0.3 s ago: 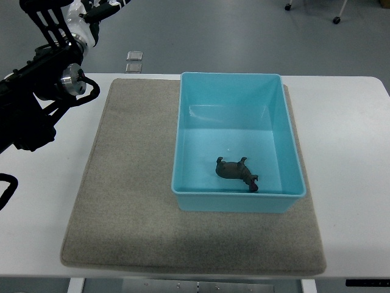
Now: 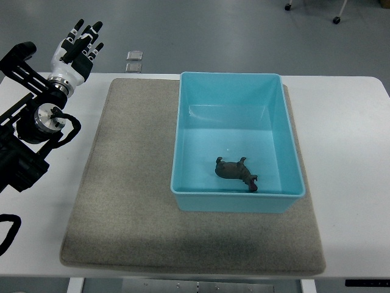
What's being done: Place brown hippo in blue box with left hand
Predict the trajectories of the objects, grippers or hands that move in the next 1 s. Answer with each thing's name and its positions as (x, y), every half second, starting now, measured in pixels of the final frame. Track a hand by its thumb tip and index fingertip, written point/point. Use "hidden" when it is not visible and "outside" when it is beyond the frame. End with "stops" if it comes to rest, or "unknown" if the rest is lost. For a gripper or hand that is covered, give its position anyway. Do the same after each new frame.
five-fingered robot hand: (90, 38)/(81, 21) (93, 38)/(87, 18) (93, 44)/(90, 23)

